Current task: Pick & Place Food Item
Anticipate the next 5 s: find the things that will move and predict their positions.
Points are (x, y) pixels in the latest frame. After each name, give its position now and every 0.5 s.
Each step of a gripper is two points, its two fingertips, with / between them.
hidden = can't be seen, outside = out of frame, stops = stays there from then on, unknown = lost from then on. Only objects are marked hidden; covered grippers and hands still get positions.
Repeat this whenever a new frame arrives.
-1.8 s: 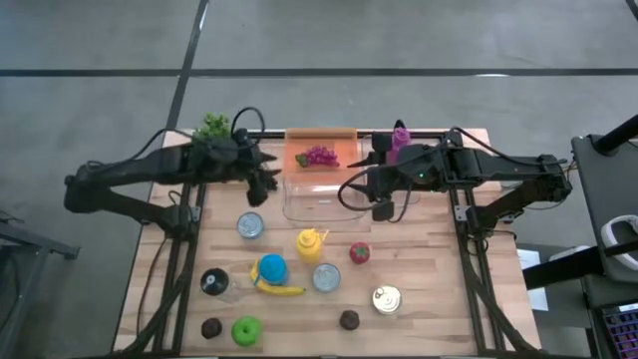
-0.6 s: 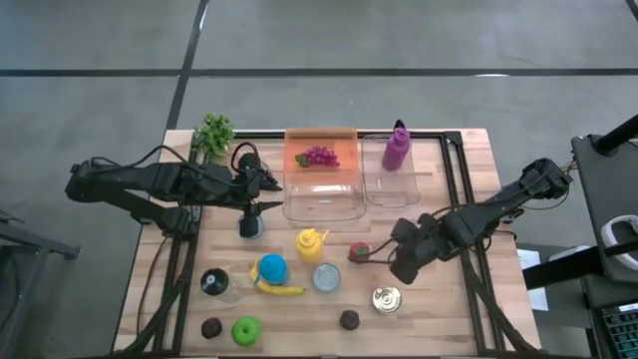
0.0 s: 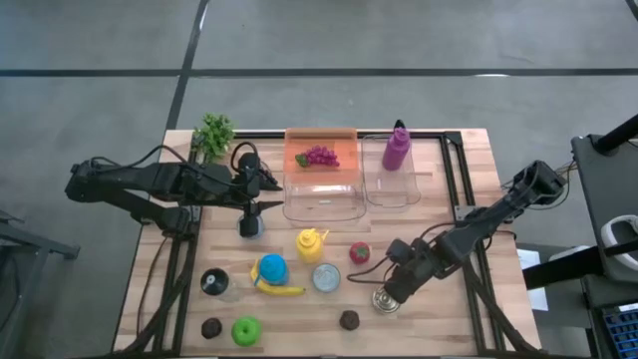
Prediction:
small tin can with blue label: (386, 299) (386, 299) (386, 299) (386, 299) (386, 299) (386, 297) (386, 294) (388, 289) (387, 287) stops
robot's right gripper: (393, 276)/(393, 276) (388, 288)/(388, 288) (389, 289)/(389, 289) (392, 286)/(392, 286) (393, 285)/(393, 285) (394, 285)/(394, 285) (394, 284)/(394, 284) (397, 282)/(397, 282) (398, 281)/(398, 281) (402, 278)/(402, 278) (401, 276)/(401, 276)

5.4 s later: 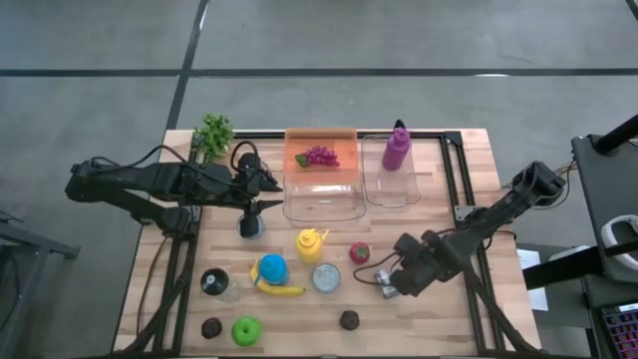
robot's left gripper: (283, 191)/(283, 201) (283, 206)/(282, 215) (281, 219)/(278, 229) (280, 226)/(279, 228) stops
robot's right gripper: (403, 261)/(403, 261) (392, 245)/(392, 245) (379, 250)/(379, 250) (371, 256)/(371, 256) (374, 261)/(374, 261) (394, 276)/(394, 276) (395, 279)/(395, 279) (394, 280)/(394, 280) (392, 282)/(397, 278) (385, 288)/(398, 277) (381, 292)/(396, 277)

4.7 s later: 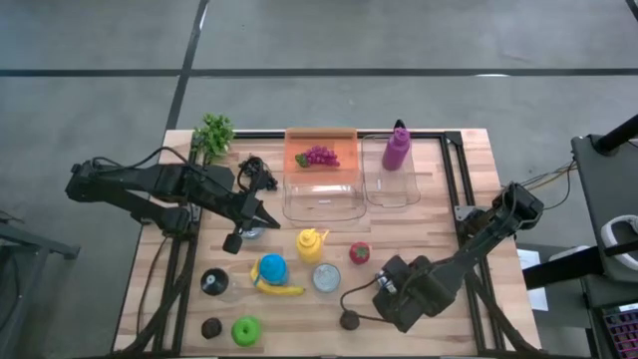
small tin can with blue label: (387, 284) (386, 282) (385, 279) (383, 273) (379, 266) (373, 258) (360, 248) (345, 237) (341, 229) (338, 219) (332, 221)
robot's left gripper: (280, 227)/(279, 228) (280, 227)/(279, 228) (280, 227)/(279, 228) (280, 227)/(279, 228) (280, 227)/(279, 228) (280, 227)/(279, 228) (280, 227)/(279, 228) (280, 227)/(280, 228) (281, 226)/(281, 227) (281, 224)/(279, 231) (291, 205)/(288, 223)
robot's right gripper: (383, 290)/(398, 276) (381, 292)/(397, 276) (378, 288)/(393, 274) (381, 282)/(389, 275) (378, 276)/(387, 269) (377, 271)/(386, 263) (358, 251)/(366, 241) (347, 245)/(353, 233) (345, 237)/(351, 224) (342, 228)/(347, 216) (337, 228)/(342, 215)

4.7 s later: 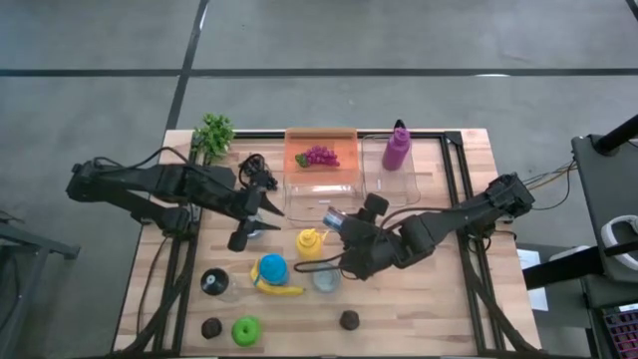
small tin can with blue label: (335, 219) (330, 221) (324, 224) (320, 225) (319, 223) (319, 223) (319, 223) (319, 223) (317, 222) stops
robot's left gripper: (285, 214)/(281, 228) (292, 205)/(289, 225) (293, 206)/(289, 225) (300, 204)/(296, 224) (300, 204)/(296, 224) (300, 204)/(296, 224) (301, 198)/(295, 229) (302, 198)/(295, 230) (302, 198)/(295, 230) (307, 198)/(301, 230) (318, 205)/(313, 232)
robot's right gripper: (339, 228)/(345, 216) (336, 228)/(342, 215) (328, 232)/(333, 219) (323, 232)/(327, 218) (322, 231)/(326, 218) (322, 231)/(326, 218) (321, 231)/(326, 218) (321, 231)/(325, 218) (320, 231)/(324, 218) (316, 226)/(321, 213) (315, 227)/(319, 214)

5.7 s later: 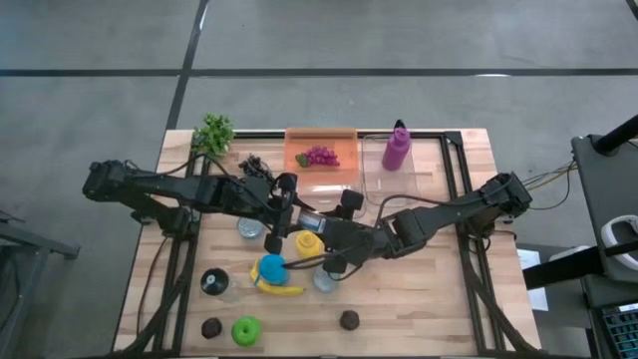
small tin can with blue label: (312, 221) (312, 221) (312, 221) (312, 221) (312, 222) (313, 222) (314, 222) (310, 209) (304, 187) (302, 182) (308, 186)
robot's left gripper: (314, 212)/(311, 227) (315, 212)/(311, 227) (315, 212)/(311, 227) (314, 212)/(311, 227) (315, 213)/(311, 228) (315, 212)/(311, 227) (315, 212)/(311, 227) (313, 210)/(310, 225) (299, 180)/(300, 194) (295, 177)/(297, 189) (299, 182)/(300, 194)
robot's right gripper: (314, 229)/(318, 214) (314, 231)/(318, 214) (314, 231)/(318, 214) (314, 236)/(316, 221) (314, 233)/(318, 213) (314, 237)/(319, 210) (317, 239)/(321, 210) (330, 239)/(334, 207) (342, 237)/(346, 205) stops

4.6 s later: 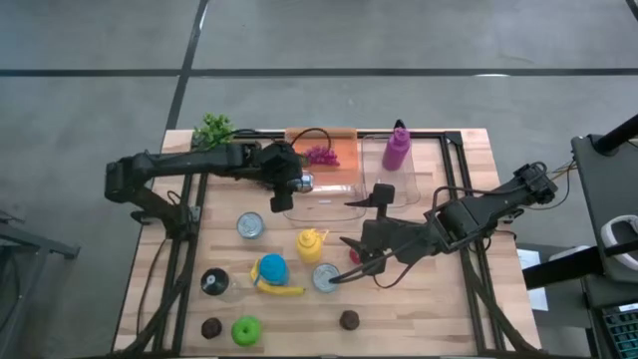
robot's left gripper: (294, 176)/(295, 189) (299, 183)/(300, 195) (297, 183)/(298, 195) (297, 185)/(298, 197) (297, 187)/(298, 198) (299, 184)/(300, 200) (300, 181)/(300, 198) (295, 160)/(297, 180) (274, 169)/(277, 190) (272, 197)/(273, 219) (272, 203)/(273, 226)
robot's right gripper: (341, 237)/(346, 205) (343, 236)/(347, 205) (343, 236)/(347, 205) (343, 236)/(347, 205) (343, 236)/(347, 205) (343, 236)/(347, 205) (343, 236)/(347, 205) (343, 236)/(347, 205) (343, 236)/(347, 205) (336, 237)/(339, 207) (319, 243)/(320, 214)

